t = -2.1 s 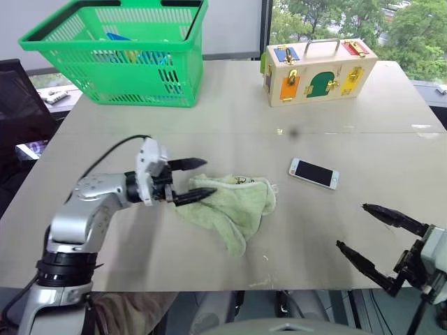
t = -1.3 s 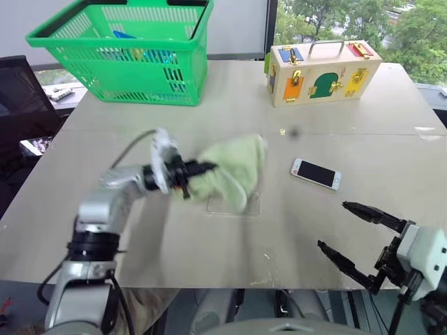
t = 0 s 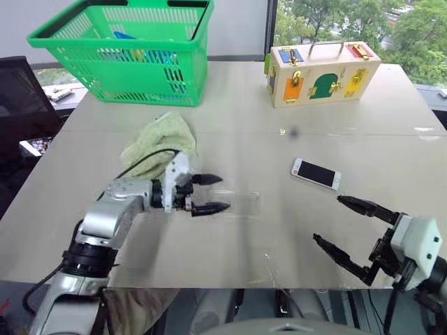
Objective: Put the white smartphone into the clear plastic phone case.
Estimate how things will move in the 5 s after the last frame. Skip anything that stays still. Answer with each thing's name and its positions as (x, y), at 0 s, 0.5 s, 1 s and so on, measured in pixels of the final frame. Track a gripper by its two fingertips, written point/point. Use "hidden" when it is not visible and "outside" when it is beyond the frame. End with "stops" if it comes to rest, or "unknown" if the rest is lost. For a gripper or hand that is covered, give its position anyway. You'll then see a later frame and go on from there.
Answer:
white smartphone: (315, 174) (315, 174) (315, 174) (315, 174) (315, 174) (311, 175) (296, 187) (286, 197) (283, 198) (280, 199) (279, 198)
clear plastic phone case: (233, 203) (233, 201) (260, 196) (272, 198) stops
left gripper: (223, 179)/(230, 205) (228, 206)/(230, 213) (259, 207)/(261, 209) (272, 200)/(275, 214) (256, 189)/(263, 219) (245, 183)/(254, 210) (219, 188)/(226, 215) (216, 193)/(222, 219) (218, 193)/(224, 219) (218, 194)/(224, 219) (230, 196)/(234, 212)
right gripper: (337, 198)/(313, 235) (336, 200)/(312, 238) (346, 191)/(319, 222) (338, 177)/(315, 202) (321, 162)/(309, 184) (314, 167)/(307, 185) (298, 176)/(294, 200) (288, 184)/(286, 209) (285, 186)/(282, 213) (282, 186)/(279, 216) (291, 188)/(289, 207)

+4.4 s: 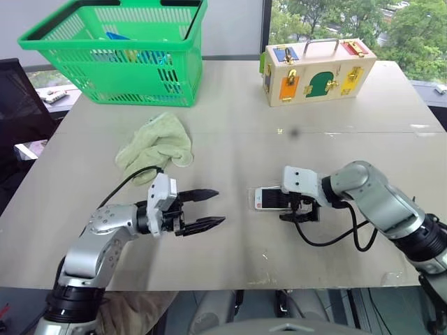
white smartphone: (280, 199) (279, 198) (278, 198) (274, 196) (267, 193) (277, 196) (291, 200) stops
clear plastic phone case: (275, 199) (275, 199) (276, 199) (274, 198) (267, 194) (277, 198) (291, 201) stops
left gripper: (219, 193)/(226, 218) (228, 196)/(232, 213) (240, 198)/(242, 206) (246, 198)/(247, 200) (242, 191)/(242, 193) (236, 186)/(236, 189) (220, 175)/(220, 177) (224, 177)/(225, 179) (235, 200)/(236, 202) (249, 201)/(250, 203) (257, 200)/(257, 202)
right gripper: (282, 187)/(279, 217) (289, 188)/(287, 209) (298, 190)/(296, 200) (300, 191)/(300, 193) (293, 191)/(293, 193) (293, 178)/(293, 180) (268, 185)/(268, 187) (275, 200)/(275, 203) (280, 200)/(280, 203) (316, 196)/(316, 199) (319, 198)/(318, 200)

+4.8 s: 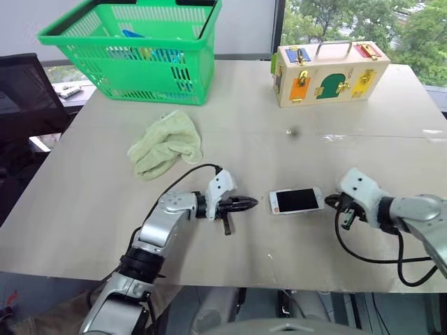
white smartphone: (296, 200) (284, 198) (274, 198) (274, 199) (275, 199) (273, 200) (272, 200) (274, 200) (273, 200) (272, 202) (270, 204)
clear plastic phone case: (296, 201) (284, 200) (274, 200) (274, 200) (275, 200) (273, 201) (272, 201) (274, 200) (273, 201) (272, 203) (270, 205)
left gripper: (257, 201)/(258, 203) (256, 199)/(256, 201) (246, 185)/(247, 187) (254, 193)/(255, 195) (262, 200)/(263, 202) (264, 200)/(265, 202) (266, 198)/(267, 200) (269, 196)/(269, 198) (269, 197)/(269, 199) (268, 199)/(268, 201) (266, 201)/(266, 203)
right gripper: (325, 199)/(324, 201) (309, 195)/(309, 198) (300, 198)/(300, 201) (296, 195)/(296, 198) (293, 193)/(293, 195) (299, 196)/(298, 198) (304, 192)/(303, 194) (292, 203)/(292, 205) (289, 203)/(289, 205) (285, 203)/(285, 205) (281, 204)/(281, 207)

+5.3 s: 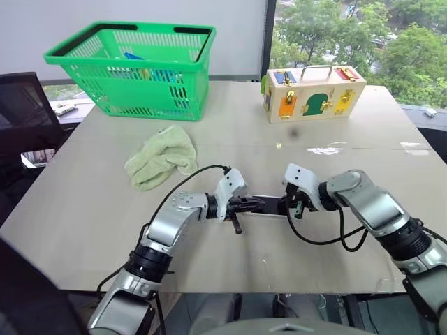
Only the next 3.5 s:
left gripper: (265, 202)/(265, 204) (266, 200)/(266, 202) (267, 204)/(267, 206) (267, 207)/(268, 209) (267, 207)/(268, 209) (267, 208)/(268, 210) (267, 208)/(268, 210) (255, 181)/(261, 189)
right gripper: (278, 204)/(278, 207) (286, 206)/(286, 208) (296, 211)/(296, 214) (297, 216)/(297, 218) (291, 218)/(291, 221) (289, 218)/(289, 220) (279, 213)/(279, 216) (292, 188)/(286, 196)

